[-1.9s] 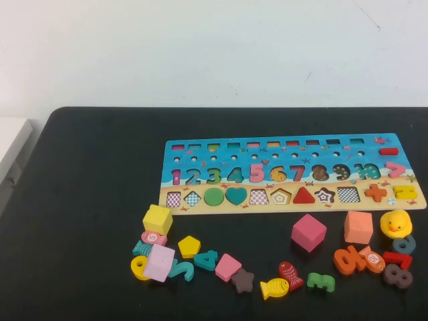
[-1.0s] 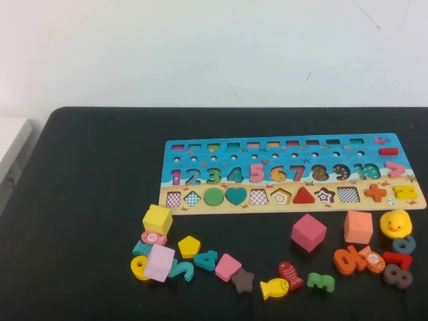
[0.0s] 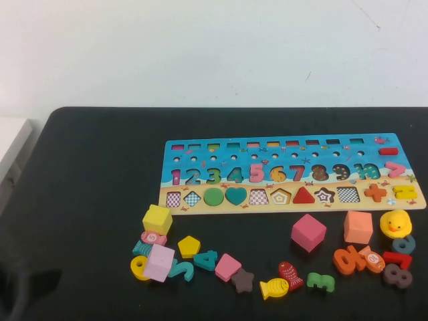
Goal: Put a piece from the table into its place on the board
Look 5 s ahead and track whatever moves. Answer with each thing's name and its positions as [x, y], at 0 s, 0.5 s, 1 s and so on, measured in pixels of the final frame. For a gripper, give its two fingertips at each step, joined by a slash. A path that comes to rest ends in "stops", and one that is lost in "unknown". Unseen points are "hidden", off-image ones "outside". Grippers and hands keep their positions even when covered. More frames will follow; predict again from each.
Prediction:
robot's left gripper: [55, 283]/[56, 283] [137, 216]/[138, 216] [183, 238]/[200, 253] [182, 224]/[204, 234] [182, 239]/[203, 249] [181, 242]/[202, 253] [182, 241]/[203, 251] [177, 247]/[199, 258] [178, 250]/[195, 258] [201, 189]/[217, 199] [246, 177]/[261, 188]

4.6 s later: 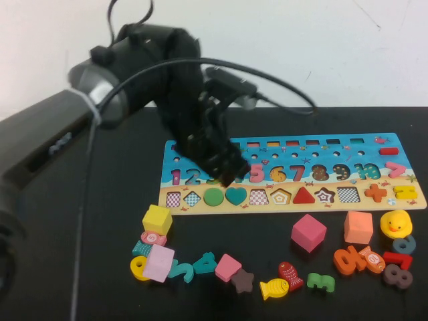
robot's left gripper: [211, 174]/[227, 185] [250, 178]/[264, 189] [263, 191]/[278, 201] [276, 189]/[289, 201] [274, 191]/[288, 202] [273, 190]/[289, 204] [278, 175]/[295, 188] [268, 186]/[269, 186] [270, 194]/[270, 194] [262, 147]/[262, 147] [242, 126]/[242, 126]

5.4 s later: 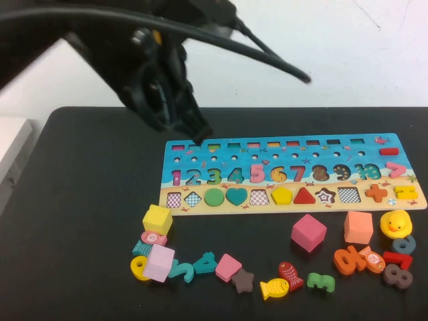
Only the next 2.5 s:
robot's left gripper: [174, 119]/[174, 119] [132, 140]/[132, 140] [36, 276]/[36, 276] [1, 309]/[1, 309] outside outside

